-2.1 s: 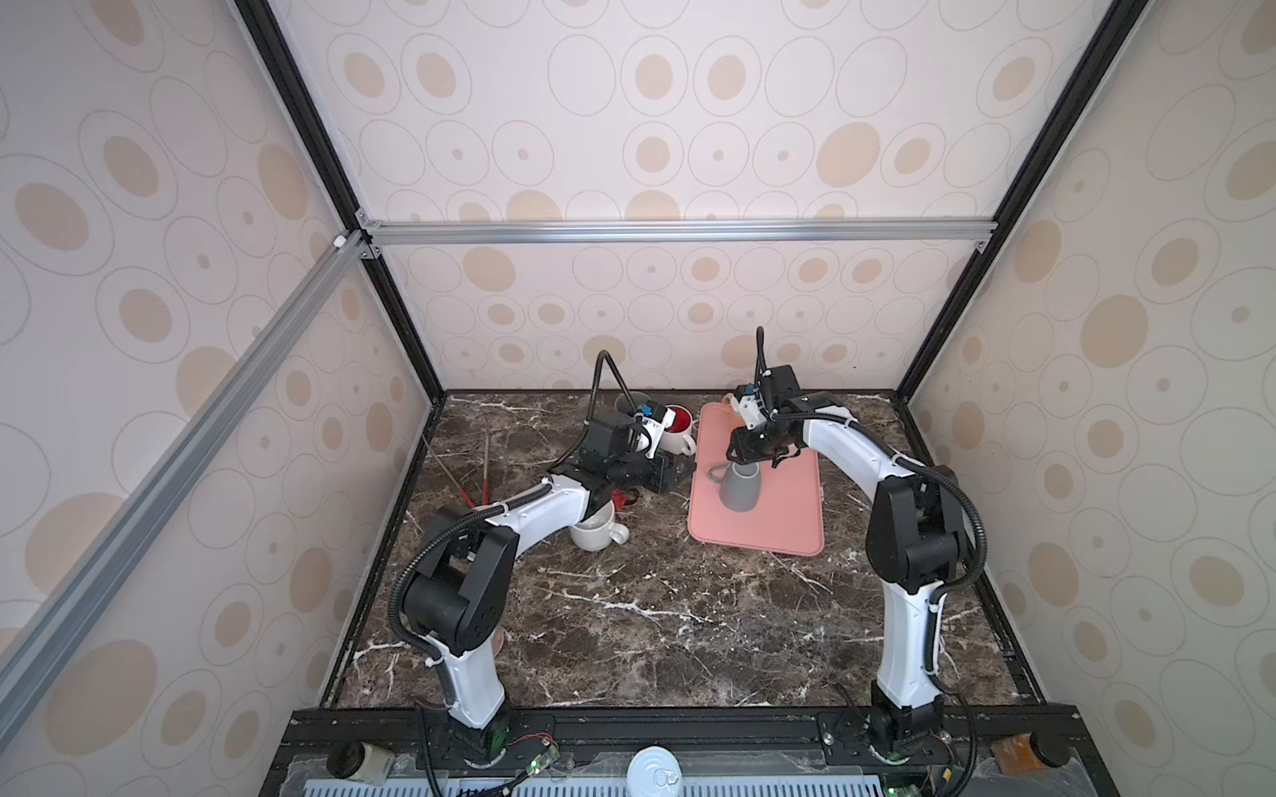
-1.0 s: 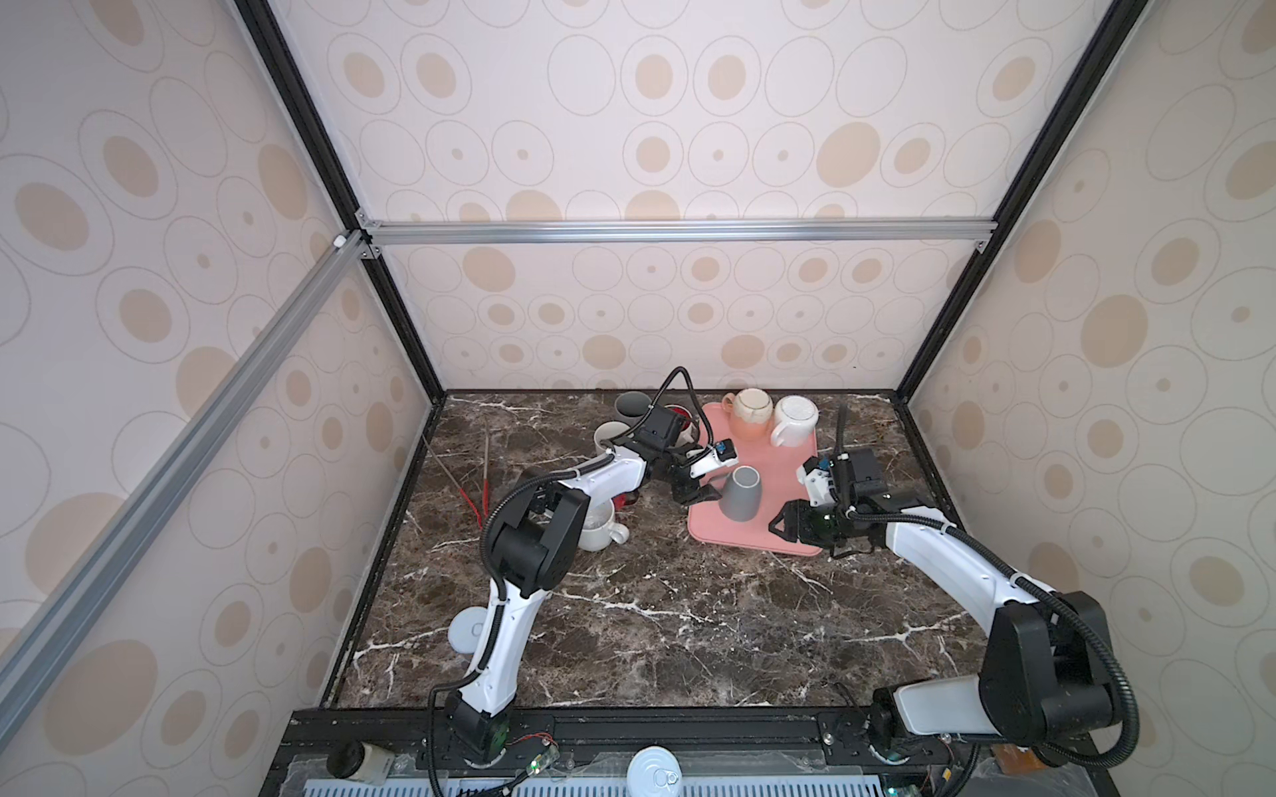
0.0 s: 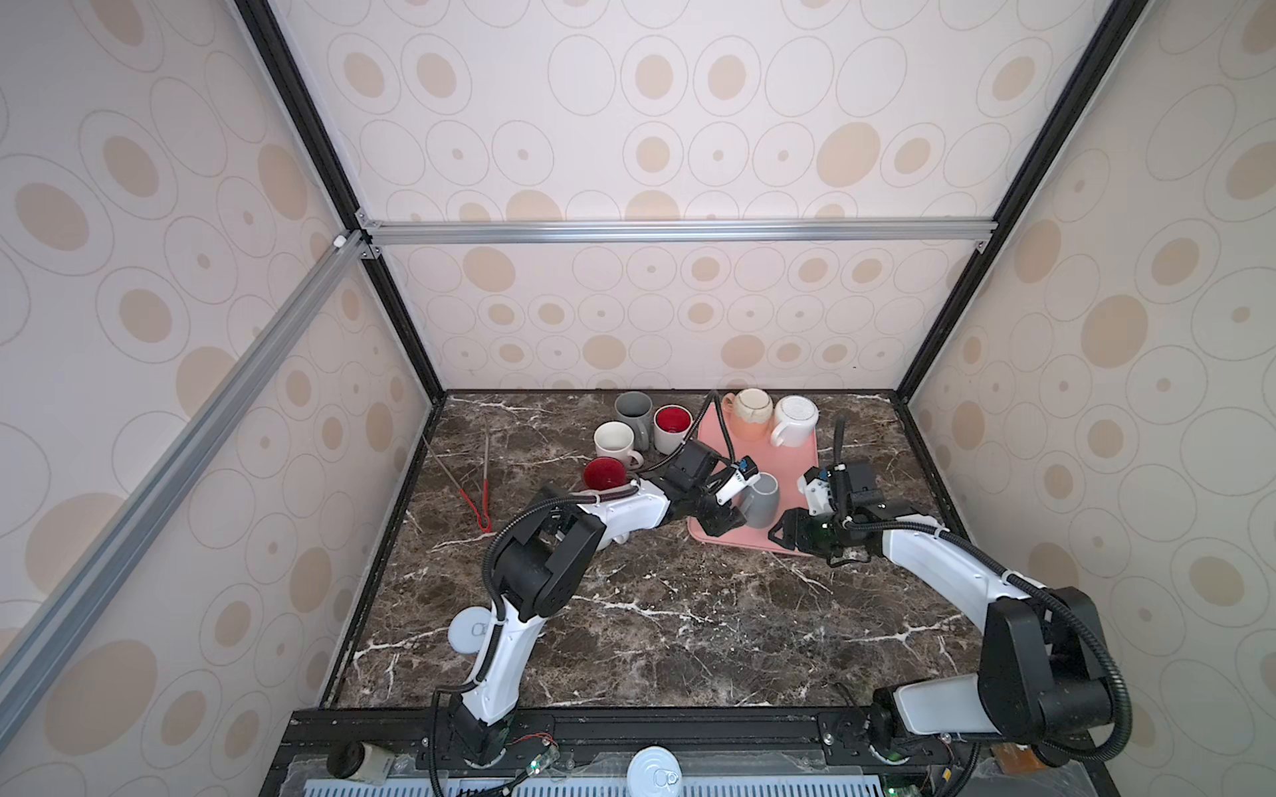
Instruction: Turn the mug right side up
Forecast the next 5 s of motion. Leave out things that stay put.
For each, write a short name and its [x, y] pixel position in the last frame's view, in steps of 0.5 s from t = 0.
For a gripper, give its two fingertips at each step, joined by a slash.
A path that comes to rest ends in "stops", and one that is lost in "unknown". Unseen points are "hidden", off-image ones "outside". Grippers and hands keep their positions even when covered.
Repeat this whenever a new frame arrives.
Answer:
light gray mug: [758, 500] [762, 498] [768, 492] [768, 490] [750, 484] [756, 456] [727, 400] [709, 366] stops
robot's left gripper: [732, 504]/[746, 524] [745, 499]/[757, 512] [742, 503]/[752, 513] [752, 499]/[755, 503] [732, 496]/[737, 500] [737, 470]/[742, 474] [701, 407]/[705, 409] [701, 391]/[703, 393] stops
robot's right gripper: [771, 533]/[791, 538] [774, 535]/[794, 540] [775, 536]/[796, 541] [775, 537]/[796, 542] [779, 541]/[799, 548] [786, 517]/[801, 526] [779, 479]/[788, 483] [742, 437]/[748, 434] [728, 425]/[732, 419] [717, 408]/[718, 405] [709, 402]/[709, 401]

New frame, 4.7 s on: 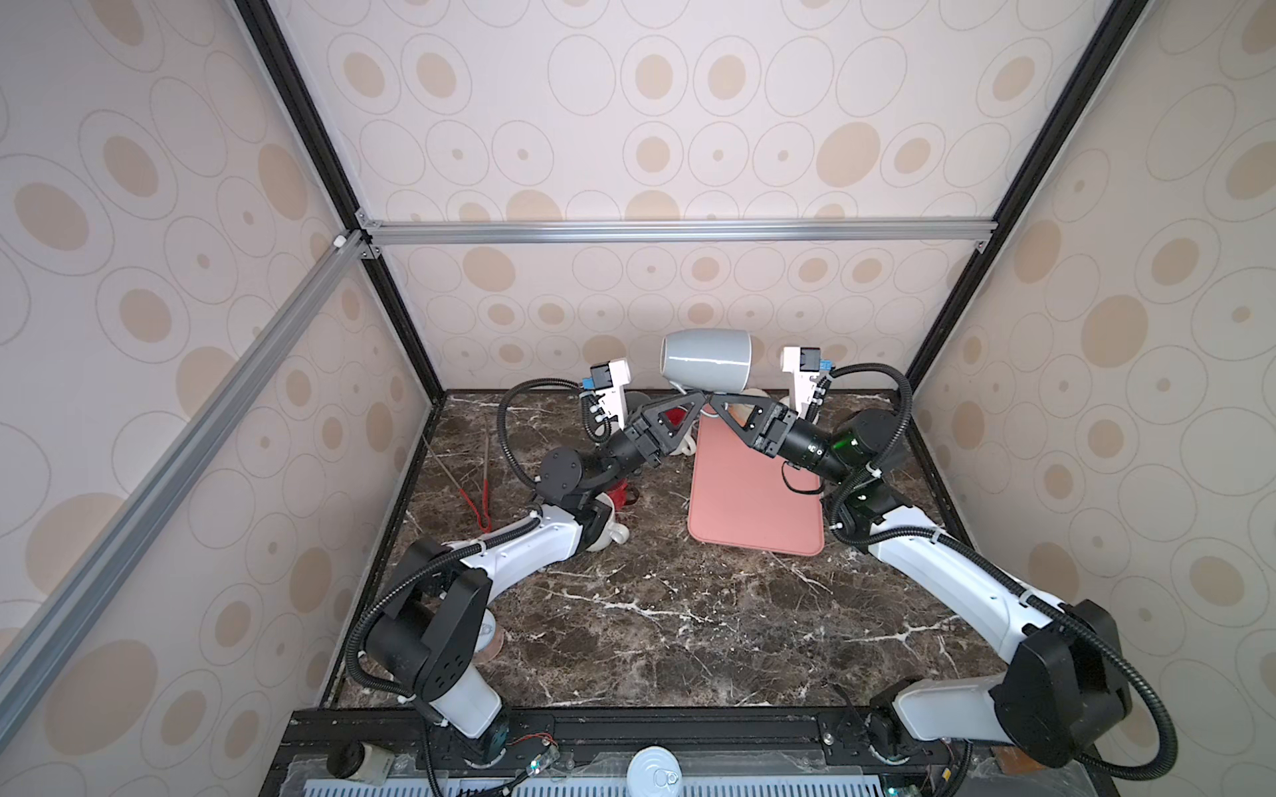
light gray mug: [708, 365] [704, 365] [711, 372] [699, 396] [683, 424] [668, 445] [668, 452] stops
robot's left gripper: [704, 395]/[704, 397] [705, 398]/[707, 401] [688, 407]/[700, 417] [642, 425]/[664, 436] [619, 438]/[646, 447] [614, 441]/[640, 449] [617, 442]/[642, 449] [617, 441]/[641, 448] [619, 440]/[643, 447] [654, 437]/[676, 443] [664, 444]/[687, 451]
robot's right gripper: [714, 404]/[714, 402] [711, 404]/[711, 403] [722, 409]/[724, 408] [722, 410]/[726, 409] [693, 443]/[698, 442] [679, 467]/[684, 464] [680, 464]/[684, 461] [685, 463]/[691, 459] [684, 460]/[697, 450] [756, 418]/[781, 416] [772, 427]/[796, 431]

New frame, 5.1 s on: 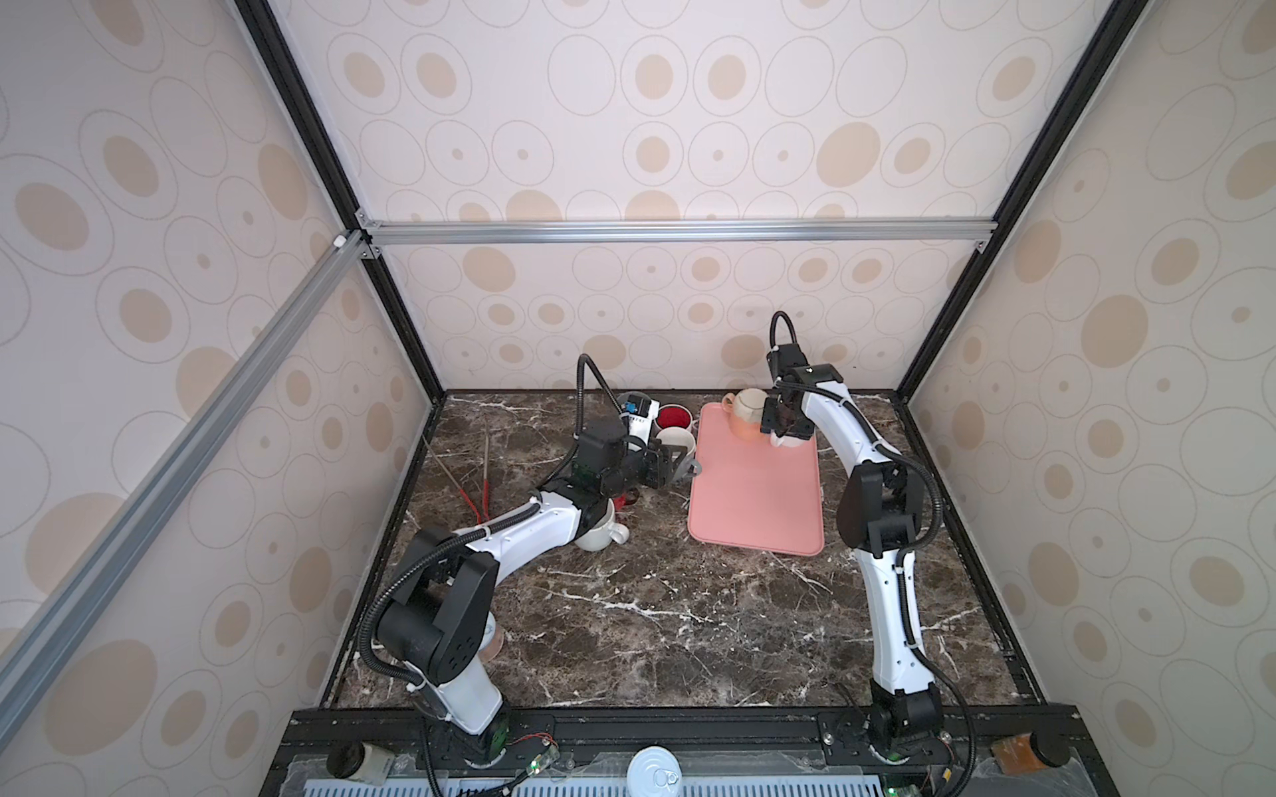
white mug: [794, 420] [791, 426] [788, 444] [772, 477] [762, 492] [762, 492] [762, 492] hidden [758, 494] [753, 493] [741, 475]
robot's left gripper: [664, 444]/[687, 451] [664, 445]/[687, 452] [661, 448]/[685, 455] [659, 452]/[682, 460] [658, 469]/[681, 476] [668, 482]/[694, 490] [714, 501]/[743, 512] [733, 517]/[763, 526] [734, 521]/[741, 523] [719, 507]/[738, 512] [727, 508]/[734, 510]
robot's right gripper: [771, 426]/[796, 430] [786, 445]/[792, 446] [788, 461]/[794, 462] [776, 495]/[782, 495] [753, 521]/[766, 522] [732, 510]/[751, 513] [776, 508]/[796, 514] [805, 541]/[825, 549] [794, 548]/[814, 557] stops

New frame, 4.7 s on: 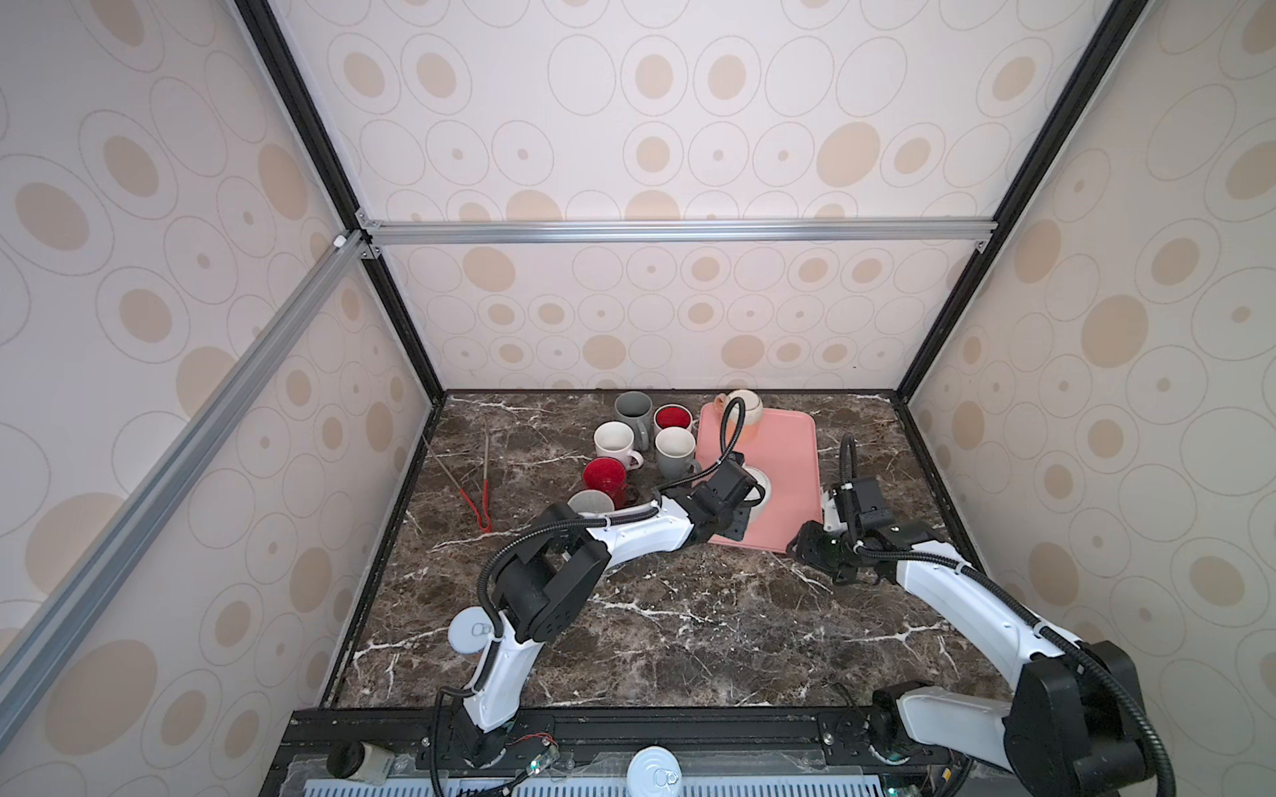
white mug: [750, 492] [736, 464] [722, 436] [708, 408] [706, 410] [704, 411] [702, 412] [686, 444] [671, 476] [664, 483] [663, 486]
robot's left gripper: [723, 509]/[738, 513] [726, 506]/[732, 509] [709, 482]/[716, 483] [695, 441]/[699, 441] [698, 437]/[700, 437] [693, 435]/[694, 435] [647, 446]/[653, 447] [595, 454]/[613, 454] [580, 466]/[602, 466] [572, 466]/[595, 466] [570, 469]/[593, 469]
robot's right gripper: [789, 546]/[807, 555] [787, 545]/[805, 553] [780, 515]/[791, 523] [740, 470]/[746, 475] [719, 441]/[723, 445] [703, 434]/[703, 435] [703, 443]/[705, 444] [687, 476]/[693, 475] [686, 502]/[691, 500] [681, 500]/[686, 497] [673, 495]/[686, 489]

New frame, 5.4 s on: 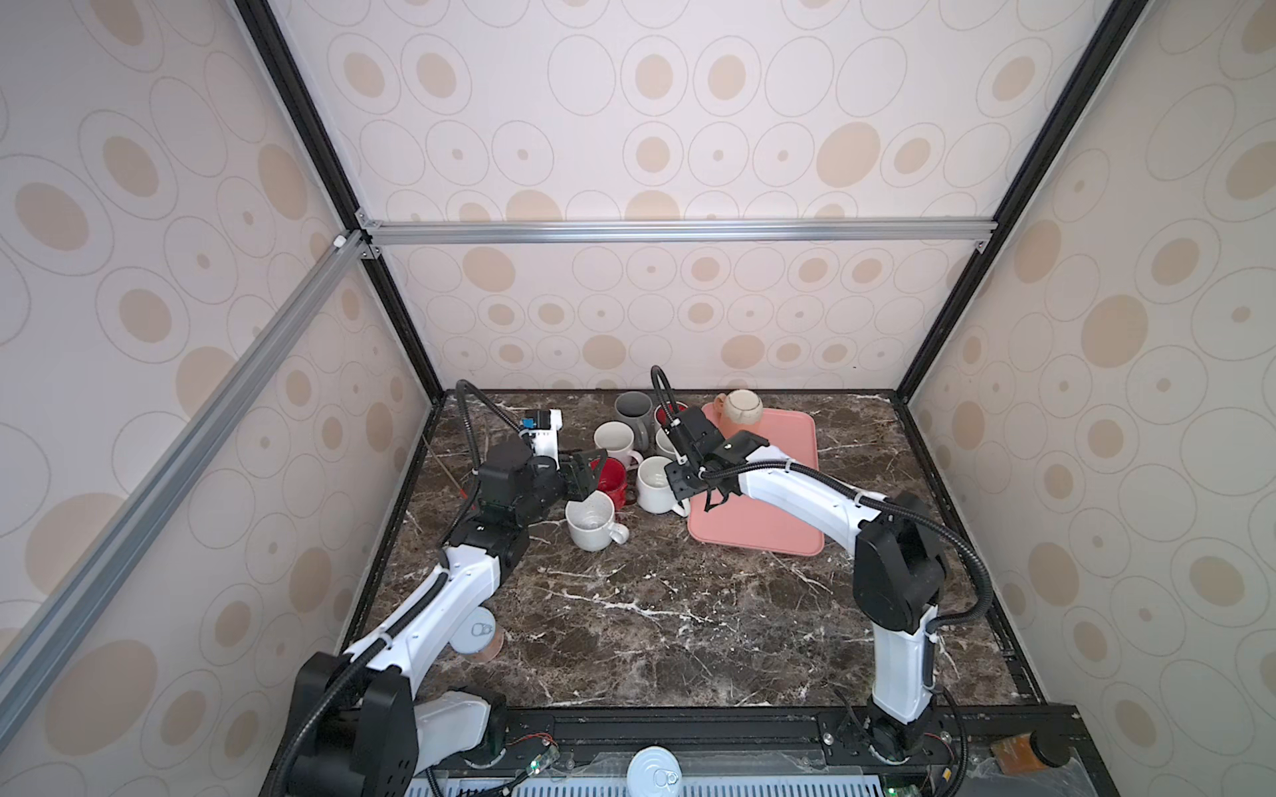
peach and cream mug: [740, 414] [738, 416] [738, 416] [742, 436] [749, 469] [757, 493] [765, 505] [771, 517] [769, 530] [766, 539] [759, 535]
robot's left gripper: [583, 452]/[605, 453] [624, 425]/[643, 425] [655, 415]/[672, 416] [664, 397]/[680, 398] [676, 410]/[693, 412] [729, 442]/[746, 447] [747, 527]/[762, 536] [773, 554]/[791, 564] [739, 515]/[758, 519] [741, 515]/[760, 522] [742, 559]/[761, 570]
robot's right gripper: [674, 478]/[691, 471] [708, 404]/[730, 398] [732, 387]/[759, 384] [732, 381]/[749, 382] [738, 415]/[748, 416] [767, 473]/[782, 476] [757, 435]/[766, 436] [762, 478]/[768, 479] [788, 493]/[794, 494] [790, 514]/[796, 516] [789, 537]/[794, 539]

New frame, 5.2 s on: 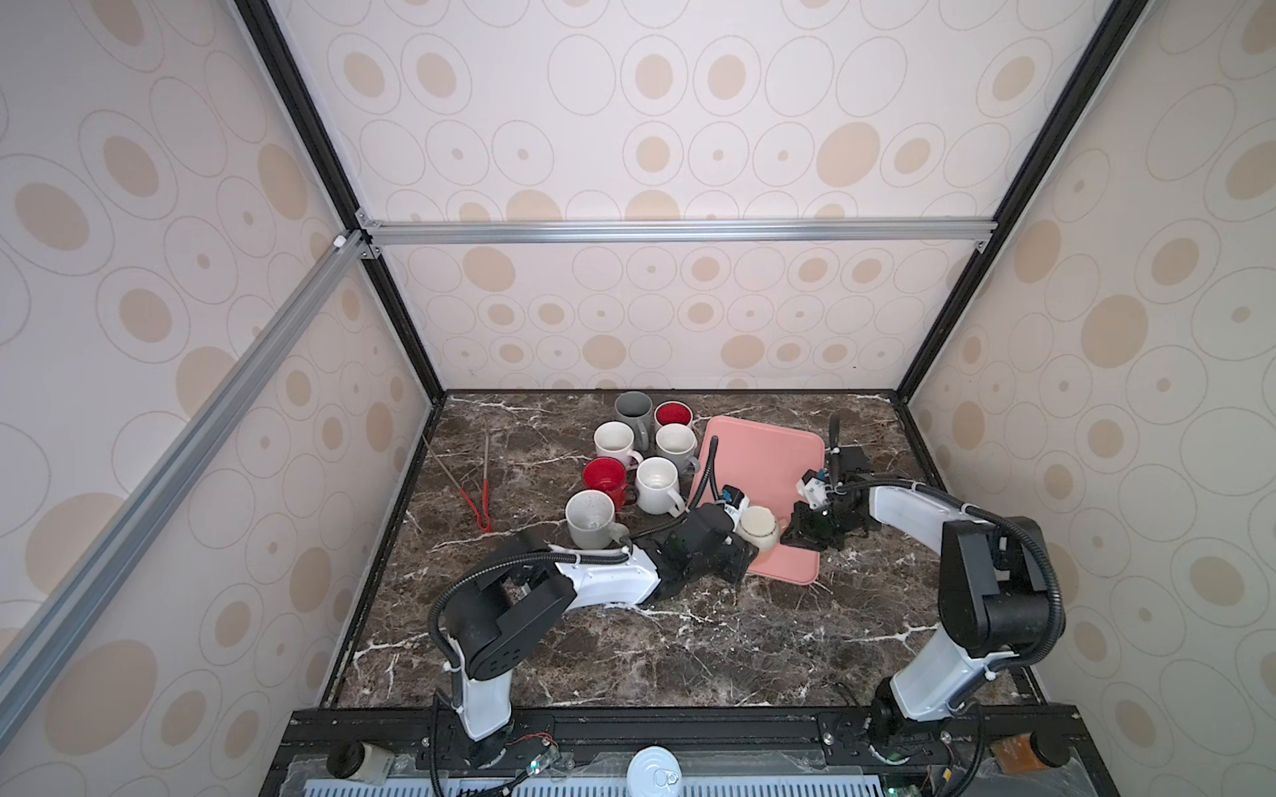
peach and cream mug: [756, 532] [760, 518] [762, 520] [756, 502] [761, 500] [760, 501] [753, 500] [733, 458] [728, 420] [733, 408] [734, 404]
robot's left gripper: [736, 542]/[756, 550] [729, 525]/[748, 531] [735, 531]/[754, 536] [725, 501]/[747, 505] [741, 506]/[770, 514] [735, 515]/[755, 521] [736, 515]/[743, 517] [714, 480]/[721, 481] [724, 446]/[728, 445] [730, 438]/[732, 436] [731, 437]/[732, 435]
robot's right gripper: [783, 538]/[787, 540] [798, 506]/[801, 507] [778, 510]/[781, 511] [764, 538]/[767, 539] [777, 540]/[784, 543] [779, 545]/[787, 548] [783, 536]/[793, 540] [783, 505]/[793, 512] [760, 468]/[764, 474] [746, 445]/[747, 449] [736, 440]/[736, 440]

